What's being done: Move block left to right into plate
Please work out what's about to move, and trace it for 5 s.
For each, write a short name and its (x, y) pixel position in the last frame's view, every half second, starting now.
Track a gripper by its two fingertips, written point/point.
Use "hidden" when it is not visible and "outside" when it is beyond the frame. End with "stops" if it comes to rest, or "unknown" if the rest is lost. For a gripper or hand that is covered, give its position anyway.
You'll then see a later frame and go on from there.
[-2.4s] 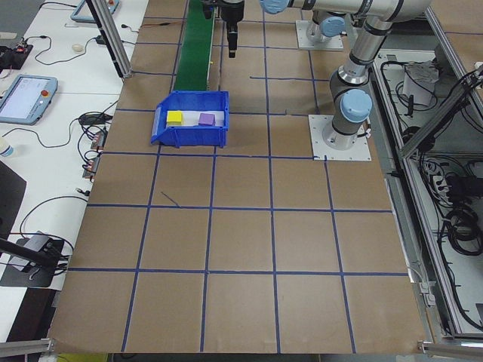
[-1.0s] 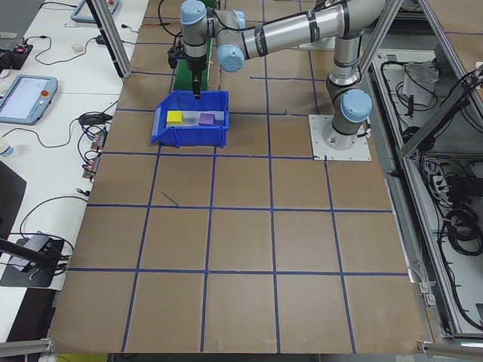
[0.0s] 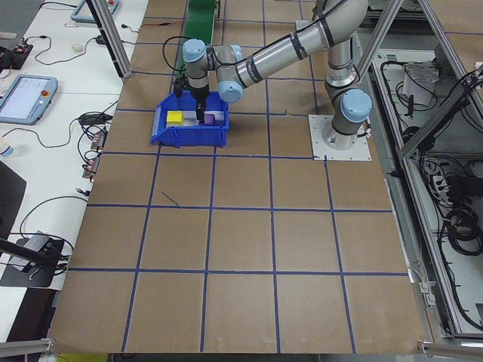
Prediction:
purple block: (207, 121) (206, 119) (200, 109) (192, 91) (186, 70) (188, 67) (191, 71) (194, 74) (194, 70) (194, 67) hidden
robot's left gripper: (202, 121)/(203, 107) (203, 124)/(204, 119) (199, 119)/(200, 114) (186, 93)/(186, 88) (181, 69)/(181, 64) (183, 66)/(183, 61) (188, 74)/(189, 64) (190, 78)/(191, 64) (187, 74)/(188, 60) (178, 95)/(180, 79) (172, 116)/(173, 100)

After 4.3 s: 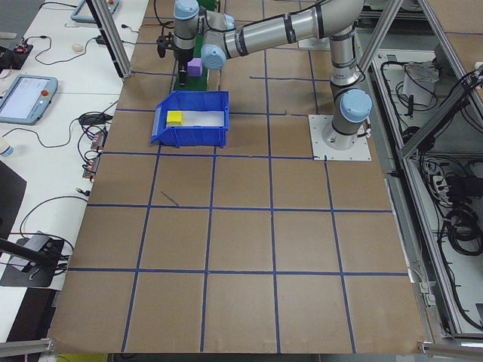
purple block: (194, 67) hidden hidden hidden hidden (195, 49) hidden hidden hidden hidden hidden
yellow block: (174, 118) (174, 118) (174, 118) (175, 108) (177, 97) (179, 86) (185, 74) (189, 75) (191, 73) (191, 69) (192, 65)
robot's left gripper: (182, 85)/(182, 70) (172, 109)/(174, 94) (173, 122)/(174, 108) (177, 123)/(177, 119) (176, 111)/(176, 107) (185, 80)/(185, 76) (190, 72)/(190, 67) (192, 82)/(193, 69) (189, 80)/(190, 65) (188, 67)/(189, 51) (198, 68)/(197, 52)
robot's right gripper: outside outside outside (207, 16)/(208, 9) (194, 29)/(196, 24) (194, 34)/(197, 29) (196, 37)/(199, 32) (201, 40)/(202, 37) (202, 32)/(203, 29) outside outside

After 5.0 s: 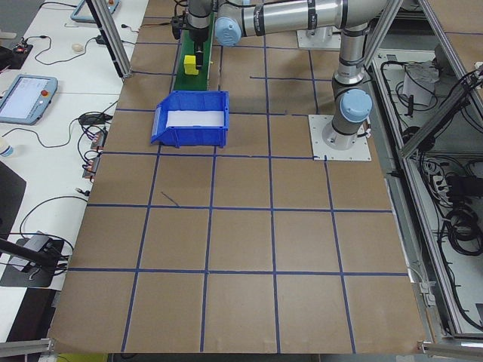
yellow block: (192, 65) (192, 61) (193, 56) (194, 52) (194, 48) (195, 44) (196, 41) (196, 37) (196, 33) (197, 29) (198, 26)
robot's left gripper: (198, 68)/(197, 53) (207, 70)/(205, 56) (214, 64)/(212, 50) (216, 59)/(214, 45) (218, 59)/(216, 46) (219, 59)/(217, 44) (224, 56)/(223, 41) stops
robot's right gripper: outside outside outside outside outside outside (203, 8)/(206, 3) (197, 17)/(201, 12) (196, 25)/(200, 21) (198, 31)/(201, 28) (199, 30)/(200, 29)

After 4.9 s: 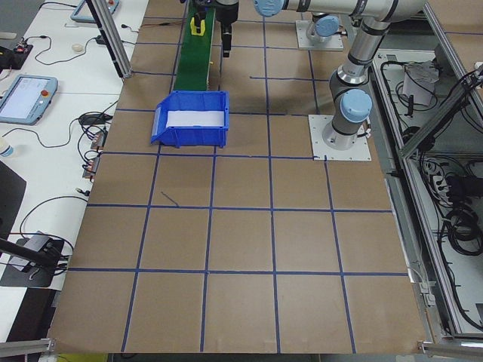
robot's right gripper: (200, 33)/(201, 32) (206, 10)/(206, 7) outside outside outside outside outside outside outside outside outside

